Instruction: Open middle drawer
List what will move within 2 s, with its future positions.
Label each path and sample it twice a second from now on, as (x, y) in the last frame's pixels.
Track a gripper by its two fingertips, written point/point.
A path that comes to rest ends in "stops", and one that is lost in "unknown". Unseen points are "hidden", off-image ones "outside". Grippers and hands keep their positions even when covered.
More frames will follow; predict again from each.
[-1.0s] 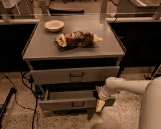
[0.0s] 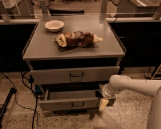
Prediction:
white robot gripper: (101, 110)/(100, 85) (107, 107)/(107, 84) (116, 99)/(118, 82) (125, 91)/(128, 79) (132, 85)/(134, 75)

